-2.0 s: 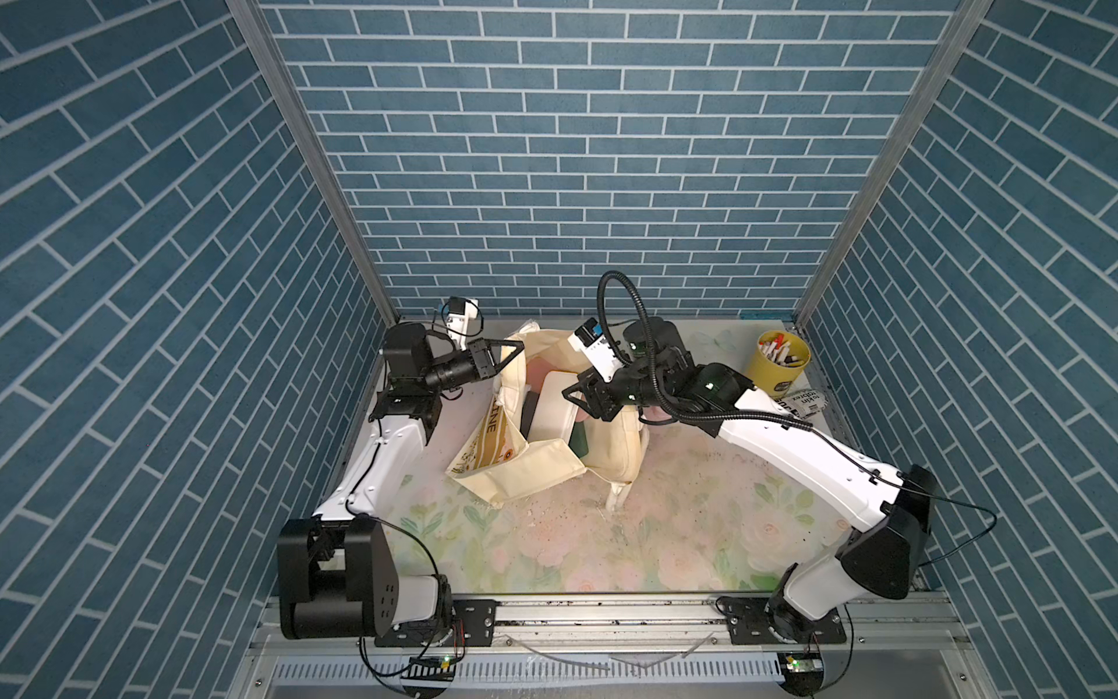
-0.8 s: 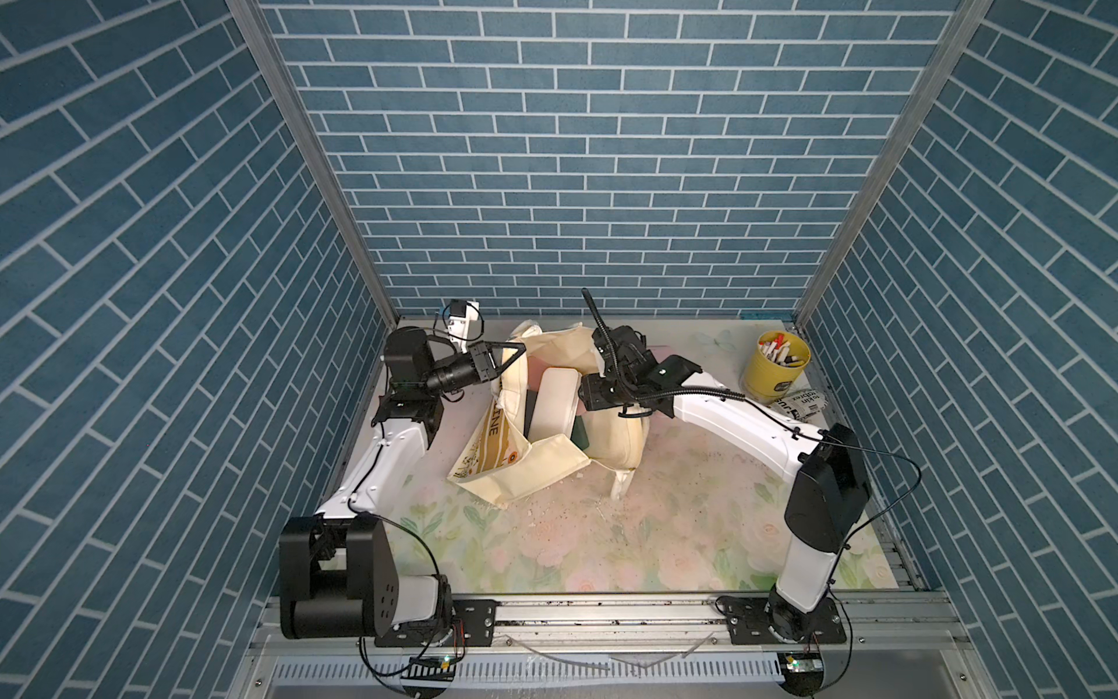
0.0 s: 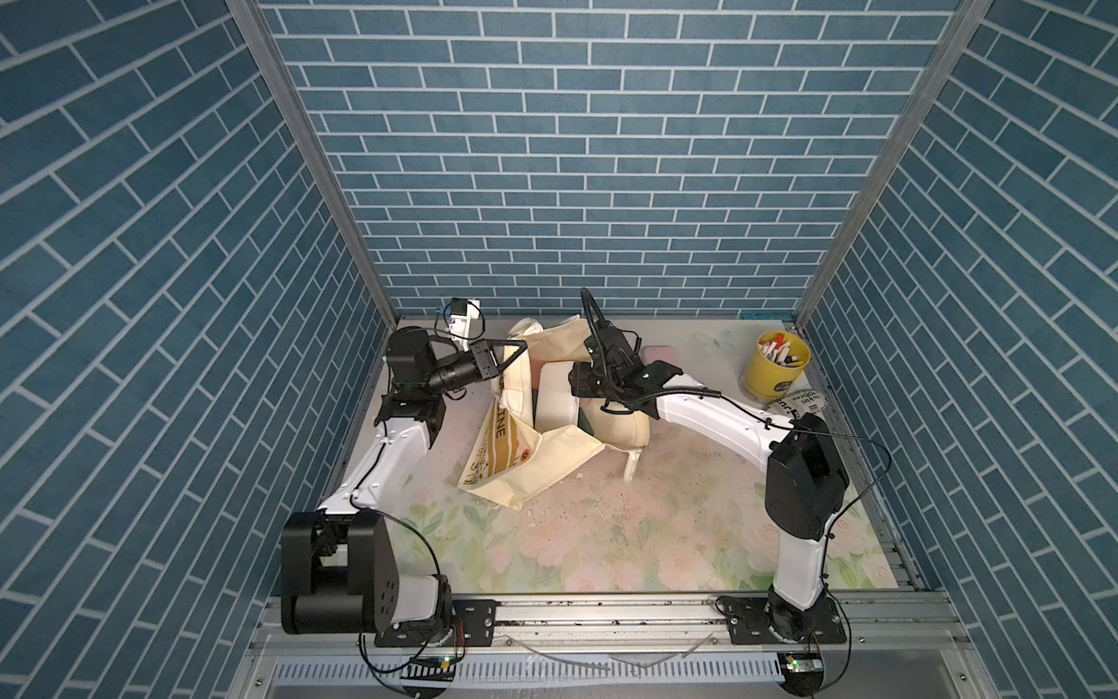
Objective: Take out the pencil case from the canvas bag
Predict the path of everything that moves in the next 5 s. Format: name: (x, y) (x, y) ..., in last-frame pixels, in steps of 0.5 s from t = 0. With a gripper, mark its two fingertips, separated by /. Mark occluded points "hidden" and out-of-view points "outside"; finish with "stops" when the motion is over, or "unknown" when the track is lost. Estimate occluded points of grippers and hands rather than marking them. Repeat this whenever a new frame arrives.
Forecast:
white pencil case: (557, 398) (559, 397) (558, 396) (557, 395) (564, 391) (571, 388) (617, 376) (663, 365) (709, 353) (746, 418) (733, 429)
robot's right gripper: (570, 376)/(590, 377) (562, 376)/(582, 378) (548, 381)/(566, 383) (544, 382)/(559, 385) (549, 384)/(557, 386) (564, 372)/(573, 374) (576, 363)/(585, 364) (615, 330)/(625, 328) (712, 324)/(725, 327) (756, 374)/(767, 380) (735, 403)/(744, 408)

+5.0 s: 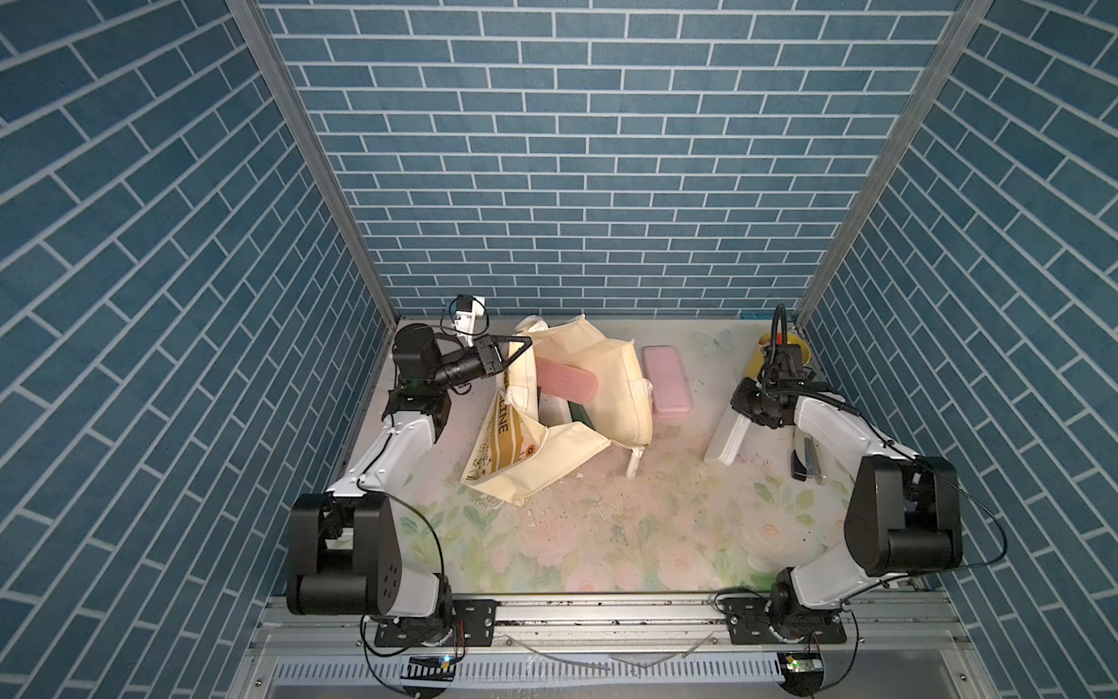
robot's right gripper: (733, 402)/(743, 408) (720, 404)/(729, 410) (721, 412)/(736, 421) (728, 416)/(746, 425) (735, 404)/(754, 413) (688, 370)/(705, 373) (612, 382)/(623, 372) (586, 407)/(604, 404) (598, 388)/(619, 393) stops

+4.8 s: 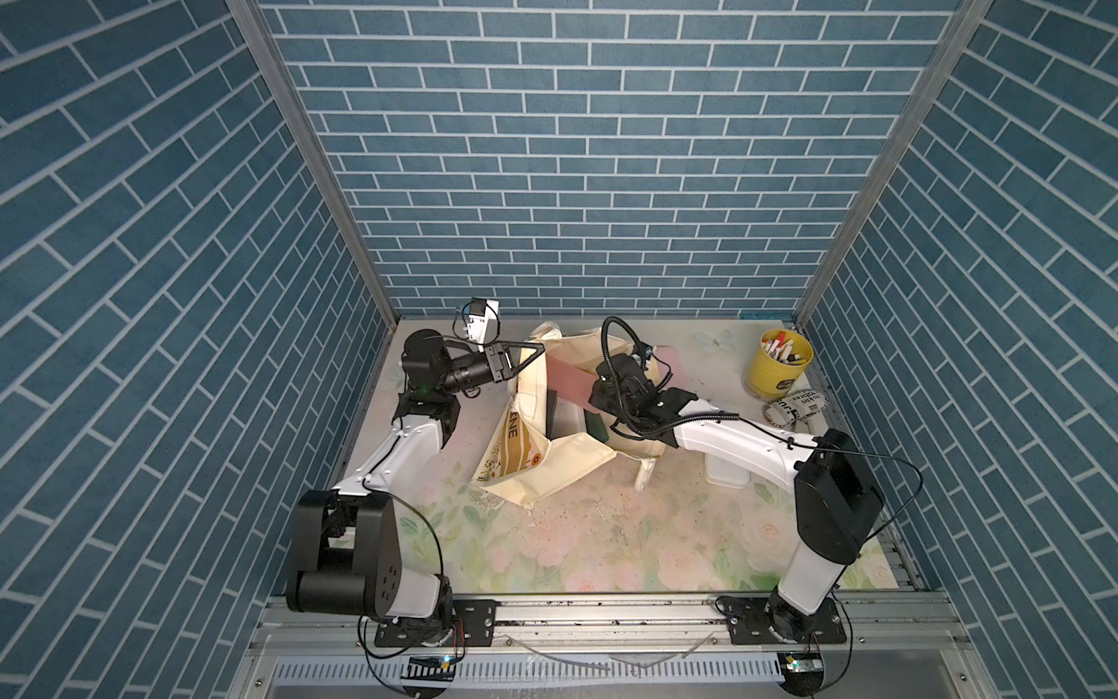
dark pink pencil case: (576, 384) (576, 384) (577, 384) (579, 382) (581, 381) (582, 382) (582, 382) (582, 377) (583, 371) (586, 367) (600, 359)
robot's right gripper: (595, 385)/(614, 394) (599, 388)/(619, 397) (590, 386)/(607, 397) (586, 385)/(598, 392) (584, 381)/(593, 387) (584, 378)/(589, 382) (588, 379)/(593, 383) (589, 376)/(595, 379) (595, 372)/(601, 374) (601, 373)/(607, 374) (605, 370)/(611, 370)

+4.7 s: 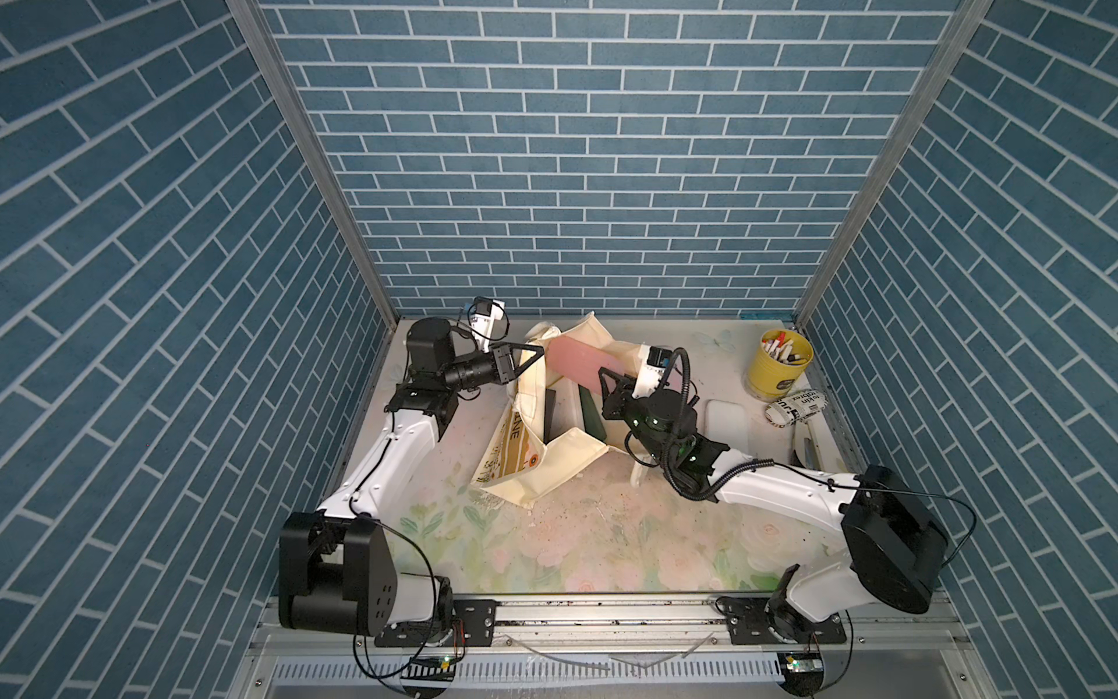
dark pink pencil case: (587, 365) (609, 355) (631, 345) (677, 342) (731, 352) (766, 378) (780, 405) (755, 408) (721, 407) (694, 433) (673, 456)
robot's right gripper: (601, 370)/(607, 371) (610, 368)/(616, 368) (638, 351)/(645, 351) (700, 349)/(707, 350) (743, 357)/(750, 361) (774, 377)/(781, 383) (799, 403)/(804, 409) (789, 417)/(793, 424) (746, 405)/(749, 411) (712, 434)/(716, 438) (693, 450)/(697, 454)

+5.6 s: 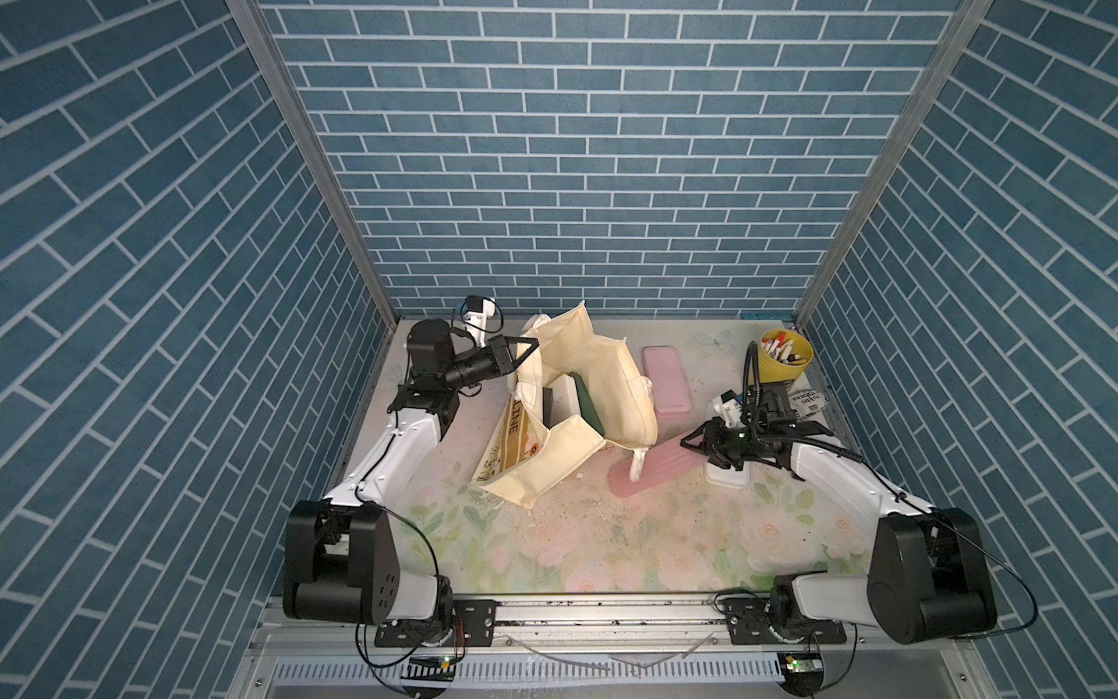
cream canvas bag: (564, 404) (564, 404) (564, 404) (566, 407) (566, 408) (556, 416) (552, 423) stops
robot's right gripper: (681, 444)/(689, 451) (687, 443)/(699, 453) (691, 436)/(703, 446) (679, 386)/(691, 390) (601, 421)/(612, 413) (546, 460)/(555, 448) (574, 430)/(588, 424) (573, 416)/(588, 416) (551, 408)/(565, 410) (554, 411)/(569, 413) (536, 410)/(555, 414)

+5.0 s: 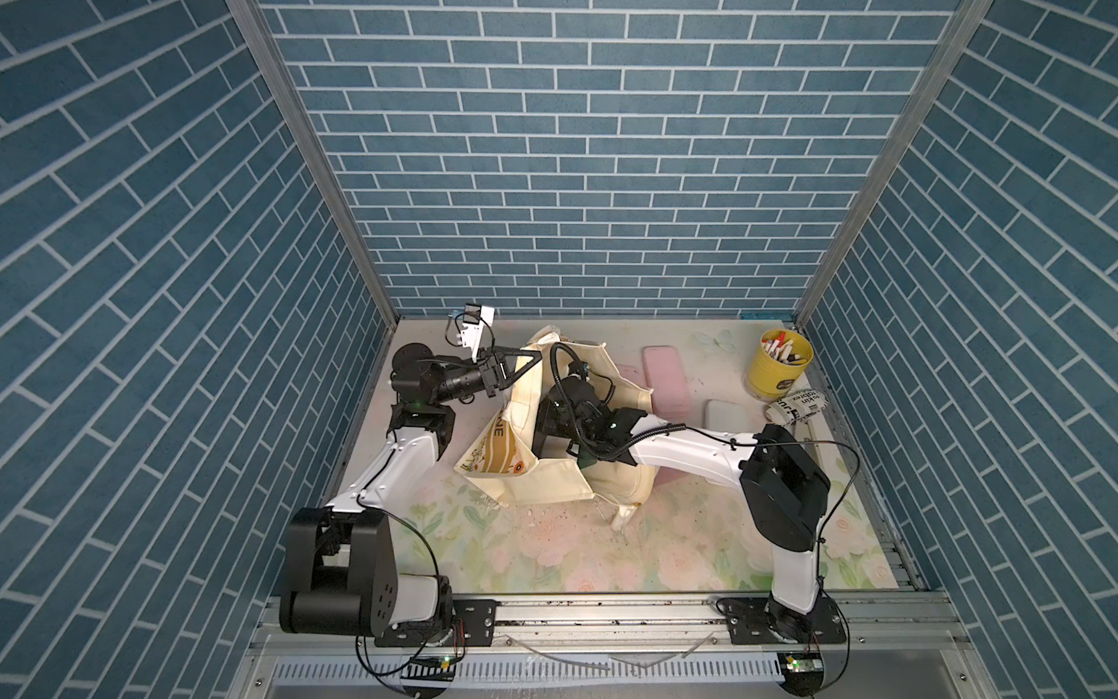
cream canvas bag: (559, 428) (559, 428) (559, 428) (559, 428) (556, 427) (552, 425) (548, 423) (548, 420) (546, 416) (544, 408) (540, 404)
black pencil case: (543, 428) (546, 428) (548, 430) (548, 428) (552, 422) (556, 414) (560, 406) (570, 397) (596, 381) (634, 358) (674, 348)
robot's left gripper: (540, 355)/(540, 355) (540, 355)/(540, 356) (540, 358)/(540, 359) (539, 358)/(540, 358) (535, 357)/(536, 358) (533, 354)/(533, 355) (533, 354)/(534, 354) (529, 352)/(530, 352) (524, 346)/(525, 346) (514, 341)/(515, 341) (497, 335)/(498, 335)
robot's right gripper: (536, 410)/(555, 414) (541, 413)/(554, 417) (550, 417)/(560, 420) (550, 416)/(559, 419) (556, 410)/(565, 413) (556, 399)/(566, 401) (567, 386)/(576, 388) (576, 380)/(585, 381) (606, 362)/(616, 363) (650, 338)/(659, 341) (694, 335)/(705, 339)

